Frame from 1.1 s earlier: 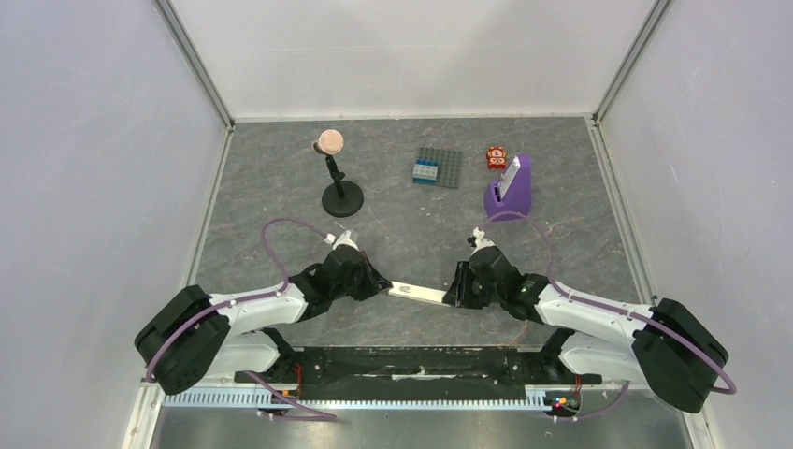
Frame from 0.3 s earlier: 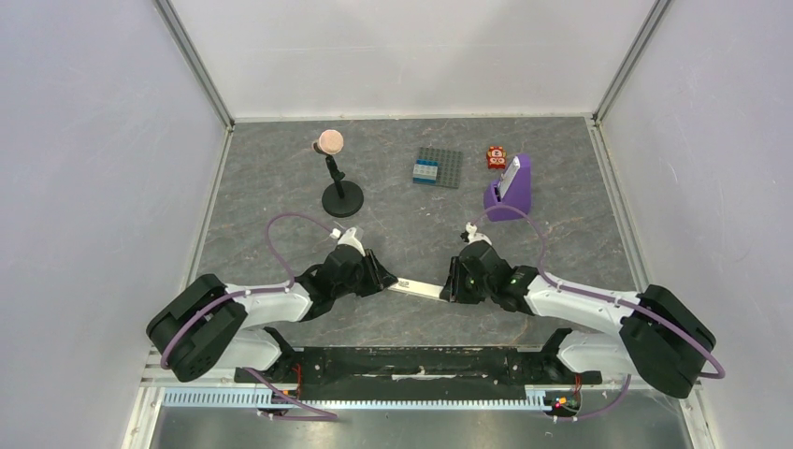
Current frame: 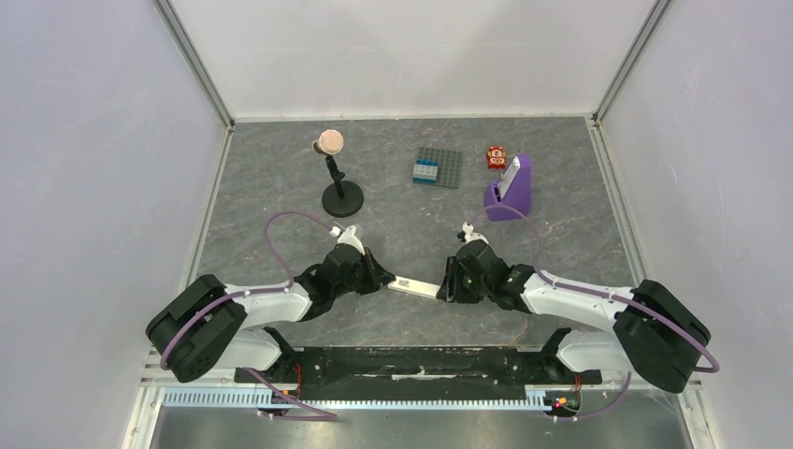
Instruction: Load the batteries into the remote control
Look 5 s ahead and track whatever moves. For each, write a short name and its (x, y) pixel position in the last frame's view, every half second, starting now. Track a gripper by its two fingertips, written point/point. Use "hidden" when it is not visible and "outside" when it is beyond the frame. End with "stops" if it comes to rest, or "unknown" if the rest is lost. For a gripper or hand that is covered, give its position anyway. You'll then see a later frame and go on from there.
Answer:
white remote control: (418, 288) (418, 287) (421, 287) (420, 287) (418, 288) (412, 285) (384, 263) (374, 254) (373, 252) (354, 255) (339, 271)
robot's left gripper: (394, 279)/(394, 279) (392, 276)/(392, 276) (384, 259)/(398, 258) (357, 256)/(373, 253) (345, 259)/(362, 255) (342, 264)/(358, 259) (350, 254)/(366, 253) (364, 241)/(375, 246) (370, 238)/(373, 240) (355, 243)/(359, 242) (329, 268)/(335, 265)
robot's right gripper: (439, 296)/(449, 296) (432, 293)/(451, 294) (437, 290)/(465, 282) (426, 298)/(441, 274) (432, 305)/(436, 292) (429, 302)/(434, 294) (392, 282)/(397, 277) (383, 274)/(384, 271) (382, 276)/(382, 274) (388, 267)/(401, 262) (424, 261)/(452, 255)

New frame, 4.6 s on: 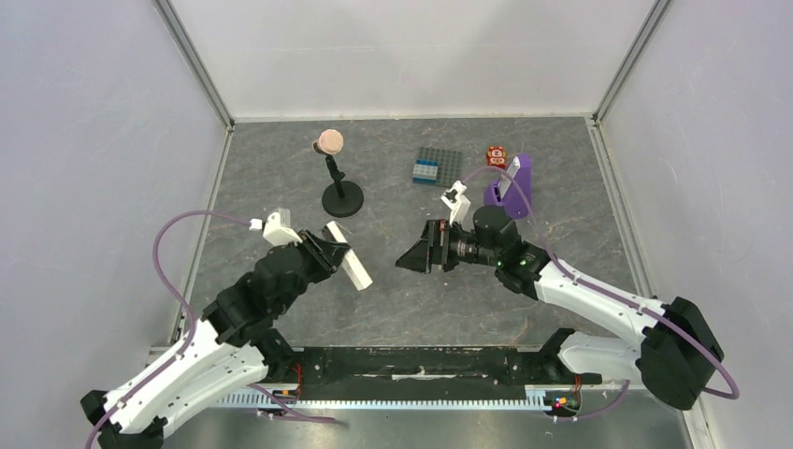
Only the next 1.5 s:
white remote control: (348, 256) (336, 278) stops
robot's left gripper: (340, 247)/(345, 245) (328, 269)/(334, 266) (323, 273)/(347, 264) (317, 248)/(342, 238)
robot's right gripper: (397, 263)/(415, 258) (427, 261)/(456, 255) (440, 257)/(472, 252) (489, 230)/(528, 234)

